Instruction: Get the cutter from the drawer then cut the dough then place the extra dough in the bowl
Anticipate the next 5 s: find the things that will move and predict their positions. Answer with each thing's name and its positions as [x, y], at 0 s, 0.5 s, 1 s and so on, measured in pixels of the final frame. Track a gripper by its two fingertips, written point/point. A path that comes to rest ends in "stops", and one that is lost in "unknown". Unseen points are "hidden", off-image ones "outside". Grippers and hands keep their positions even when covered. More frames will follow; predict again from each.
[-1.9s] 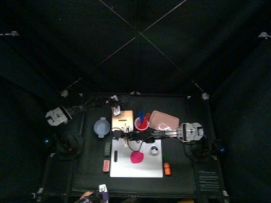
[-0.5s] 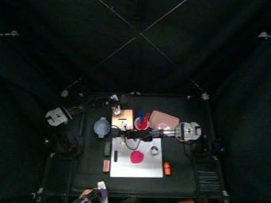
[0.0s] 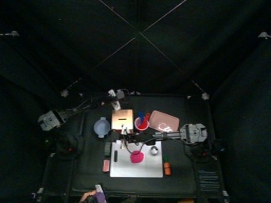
round metal cutter: [154, 150] [154, 150] [154, 150] [154, 150] [154, 150] [145, 152] [137, 155] stops
left gripper: [126, 104]/[125, 102] [128, 121]/[128, 120] [125, 139]/[125, 138] [124, 141]/[124, 140] [123, 142]/[123, 141] [121, 142]/[121, 140] [119, 142]/[119, 140] [119, 142]/[119, 140] [123, 142]/[123, 140] [128, 148]/[128, 146] [132, 154]/[132, 151]
right gripper: [123, 139]/[123, 136] [137, 149]/[138, 139] [148, 154]/[150, 142] [150, 154]/[152, 145] [152, 153]/[154, 146] [143, 156]/[145, 149] [137, 159]/[138, 152] [137, 159]/[138, 152] [138, 157]/[139, 149] [140, 155]/[141, 148] [141, 155]/[141, 148]

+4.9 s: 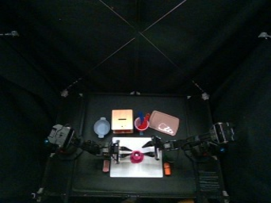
right gripper: [142, 154]/[142, 147] [140, 158]/[139, 151] [140, 158]/[139, 152] [140, 157]/[139, 153] [140, 157]/[140, 154] [139, 157]/[139, 154] [139, 157]/[139, 154] [139, 157]/[139, 154] [139, 157]/[139, 154] [138, 158]/[139, 155] [138, 161]/[138, 153]

